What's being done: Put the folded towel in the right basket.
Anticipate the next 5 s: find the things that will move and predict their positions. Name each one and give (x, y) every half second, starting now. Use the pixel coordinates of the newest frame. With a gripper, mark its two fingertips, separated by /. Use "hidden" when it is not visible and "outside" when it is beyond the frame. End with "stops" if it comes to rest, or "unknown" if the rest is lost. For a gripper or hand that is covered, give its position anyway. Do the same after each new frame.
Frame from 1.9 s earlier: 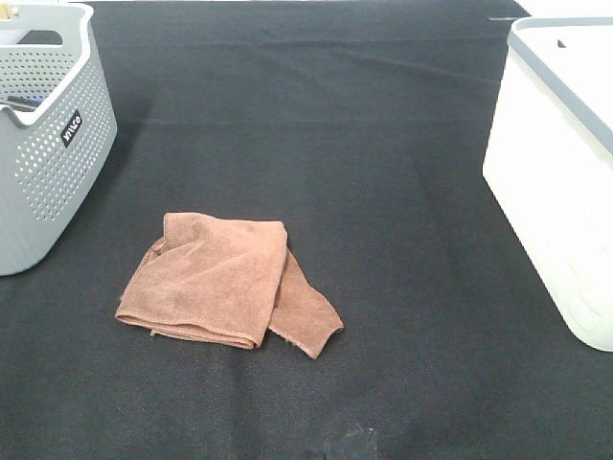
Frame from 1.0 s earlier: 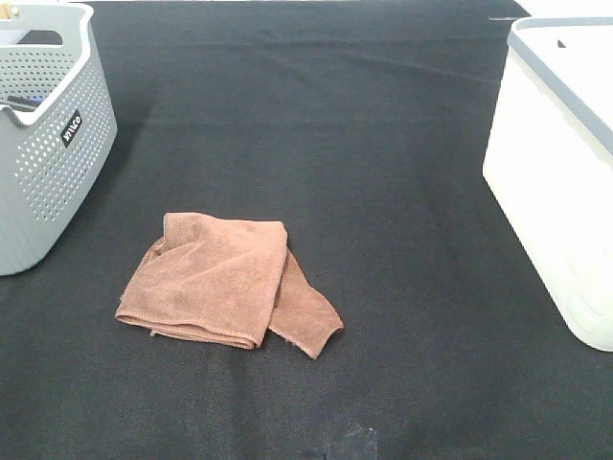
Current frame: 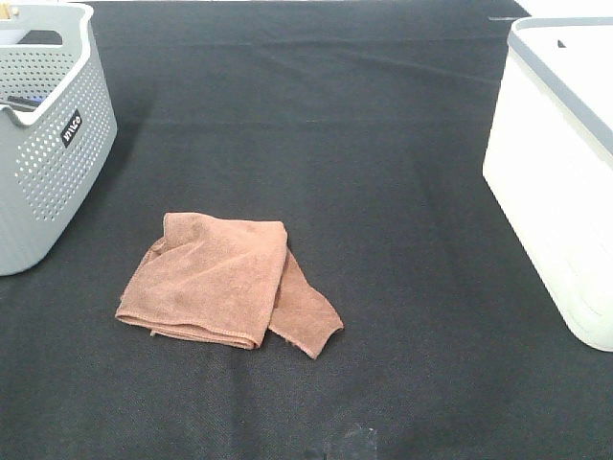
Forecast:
black robot gripper: outside outside outside outside outside outside (580, 138)/(587, 143) (536, 125)/(541, 130) (451, 168)/(477, 177) (363, 214)/(411, 229) (276, 261)/(346, 280)

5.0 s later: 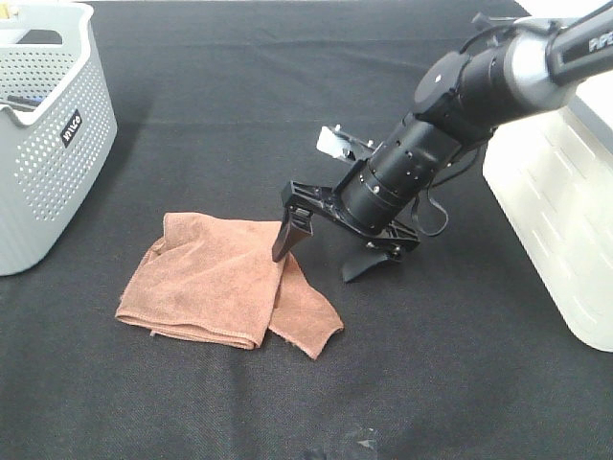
folded brown towel: (222, 284) (222, 284) (195, 292) (167, 302) (277, 140) (356, 24) hidden hidden hidden hidden hidden
black robot gripper: (276, 261)/(346, 280) (228, 243)/(297, 272) (185, 273)/(221, 283) (147, 293)/(160, 290) outside outside outside outside outside outside outside

